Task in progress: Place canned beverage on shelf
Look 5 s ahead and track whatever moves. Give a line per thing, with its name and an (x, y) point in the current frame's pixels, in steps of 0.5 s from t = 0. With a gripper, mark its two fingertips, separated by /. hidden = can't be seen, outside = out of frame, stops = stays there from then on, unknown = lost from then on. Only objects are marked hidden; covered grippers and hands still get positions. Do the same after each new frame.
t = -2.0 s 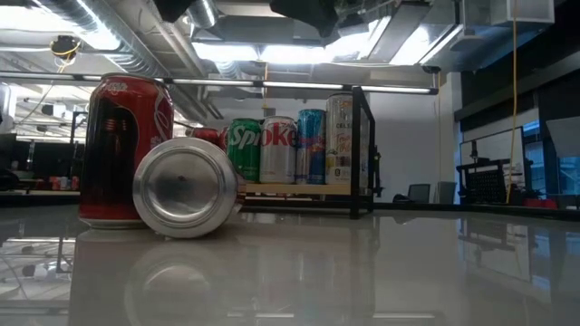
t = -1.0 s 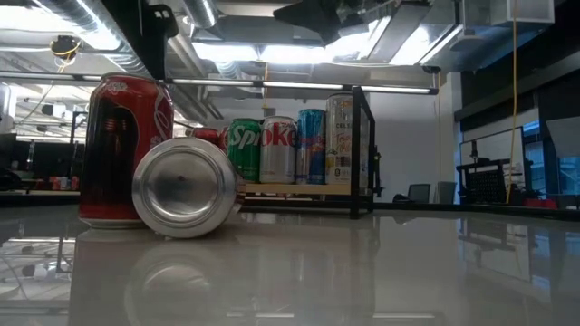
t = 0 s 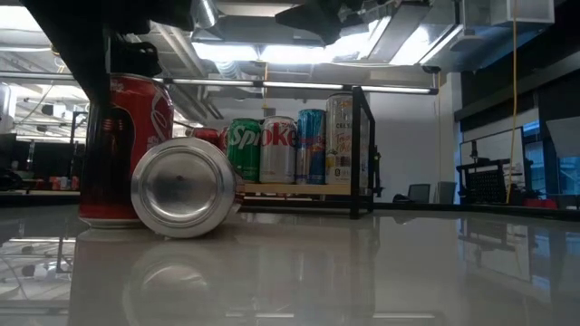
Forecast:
red Star Wars Coca-Cola can: (126, 151) (126, 151) (126, 151) (131, 148) (102, 145) (94, 145) stops
left gripper: (105, 110)/(150, 81) (122, 98)/(159, 81) (128, 98)/(153, 88) (108, 94)/(165, 92) (60, 87)/(155, 105) (48, 85)/(154, 111) (46, 84)/(157, 115) (44, 84)/(161, 118) (62, 76)/(150, 105) (84, 67)/(135, 87) (107, 64)/(134, 85)

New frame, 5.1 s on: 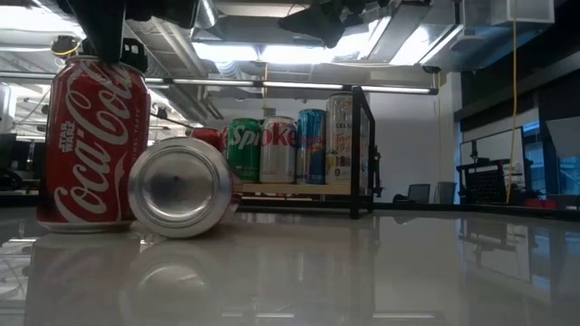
red Star Wars Coca-Cola can: (93, 145) (93, 145) (93, 145) (93, 145) (93, 145) (95, 147) (132, 140) (169, 133) (186, 137) (203, 122) (203, 134)
left gripper: (111, 64)/(134, 85) (112, 78)/(134, 90) (113, 84)/(135, 92) (114, 90)/(135, 94) (114, 96)/(130, 100) (113, 98)/(130, 104) (143, 102)/(158, 103) (173, 107)/(186, 102) (190, 118)/(198, 110) (205, 100)/(209, 94) (205, 114)/(211, 107)

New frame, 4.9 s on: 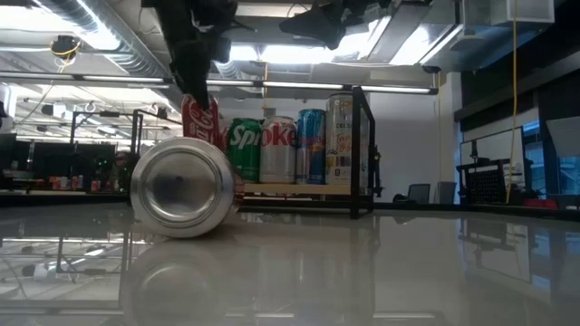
red Star Wars Coca-Cola can: (203, 131) (205, 146) (207, 147) stops
left gripper: (205, 110)/(210, 104) (205, 130)/(212, 120) (203, 131)/(215, 120) (205, 130)/(218, 120) (206, 130)/(220, 121) (206, 131)/(220, 121) (210, 129)/(222, 122) (199, 114)/(211, 105) (177, 86)/(188, 73) (182, 106)/(190, 95) (193, 138)/(198, 130)
right gripper: (278, 25)/(303, 20) (278, 25)/(303, 20) (278, 25)/(303, 20) (278, 25)/(303, 20) (278, 25)/(303, 20) (278, 25)/(303, 20) (278, 25)/(303, 20) (278, 25)/(303, 20) (278, 25)/(303, 20) (283, 17)/(306, 13) (289, 7)/(311, 4)

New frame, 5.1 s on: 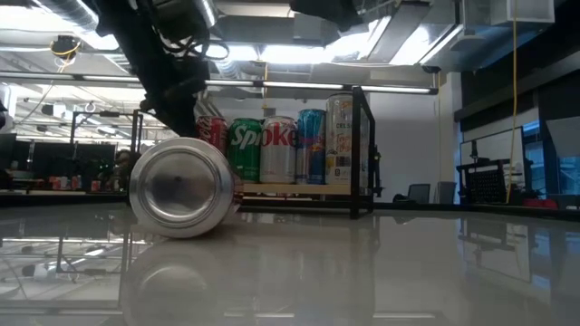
left gripper: (196, 144)/(199, 137) (201, 138)/(204, 133) (206, 127)/(209, 122) (201, 81)/(204, 72) (196, 68)/(194, 49) (200, 77)/(205, 52) (206, 98)/(219, 68) (202, 114)/(231, 80) (184, 142)/(237, 103) (167, 171)/(242, 125) (165, 187)/(247, 141)

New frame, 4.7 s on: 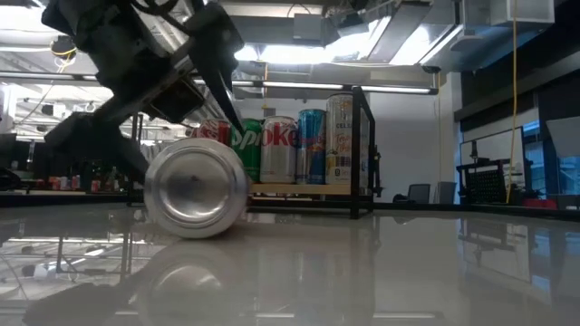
red Coke Zero can with black lettering: (199, 187) (195, 187) (193, 187) (195, 187) (209, 186) (231, 170) (230, 148) (234, 152) (240, 162) (241, 166) (240, 168)
left gripper: (160, 182)/(244, 134) (168, 190)/(249, 146) (163, 201)/(247, 168) (169, 196)/(249, 174) (182, 186)/(259, 167) (219, 158)/(269, 147) (224, 135)/(262, 137) (227, 138)/(264, 142) (232, 148)/(269, 150) (229, 146)/(268, 145) (221, 136)/(262, 131)

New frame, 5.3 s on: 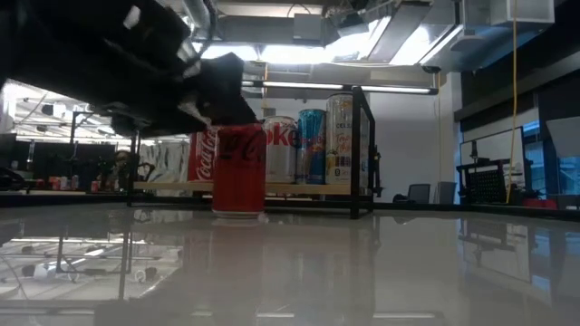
left gripper: (216, 129)/(258, 123) (233, 67)/(275, 37) outside outside (286, 49)/(293, 16) (264, 83)/(267, 63) (251, 113)/(253, 99) (236, 146)/(237, 129) (241, 147)/(241, 132) (246, 147)/(245, 135) (248, 149)/(246, 140)
right gripper: outside outside outside outside (402, 17)/(426, 0) (410, 47)/(436, 8) (411, 62)/(436, 21) (411, 69)/(434, 30) stops

